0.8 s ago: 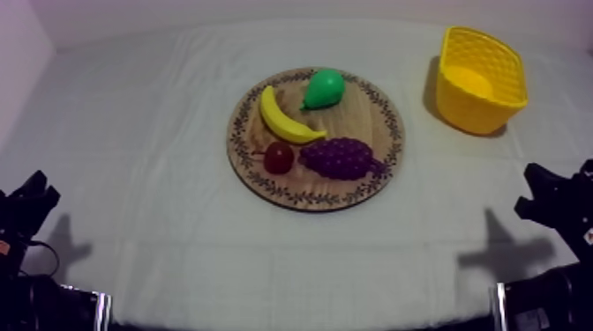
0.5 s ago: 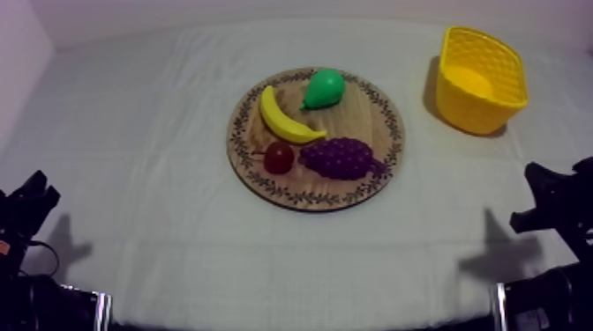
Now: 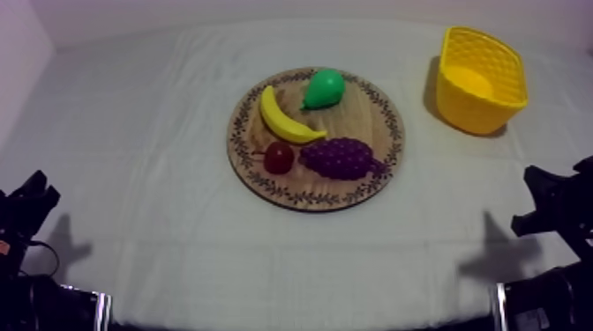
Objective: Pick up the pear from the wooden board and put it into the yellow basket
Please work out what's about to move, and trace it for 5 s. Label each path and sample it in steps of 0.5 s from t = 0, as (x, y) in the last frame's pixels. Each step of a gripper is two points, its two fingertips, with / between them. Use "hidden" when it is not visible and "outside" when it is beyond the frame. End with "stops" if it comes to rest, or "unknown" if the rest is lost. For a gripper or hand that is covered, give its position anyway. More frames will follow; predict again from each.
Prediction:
robot's right gripper: (530, 172)/(530, 172) (553, 94)/(555, 93) outside outside (349, 28)/(350, 26) (346, 57)/outside (346, 62)/(358, 2) (331, 89)/(338, 32) (318, 101)/(323, 49) (325, 114)/(329, 66) (320, 108)/(325, 68)

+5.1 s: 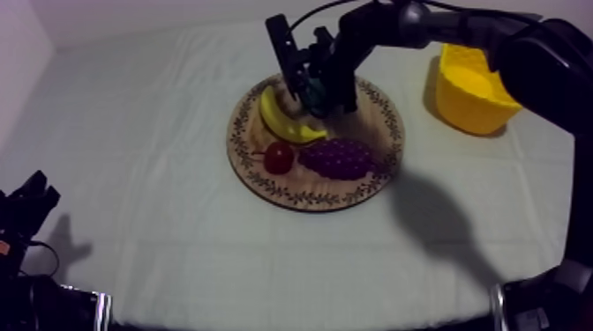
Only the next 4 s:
green pear: (322, 89) (362, 70) (401, 62) (438, 68) (475, 74) (474, 73) (467, 72) stops
robot's right gripper: (321, 106)/(326, 68) (343, 100)/(349, 62) (424, 68)/(435, 30) (481, 70)/(498, 38) (475, 90)/(493, 62) (476, 71)/(486, 60) (513, 48)/(514, 47) (536, 126)/(537, 126) (533, 177)/(535, 177)

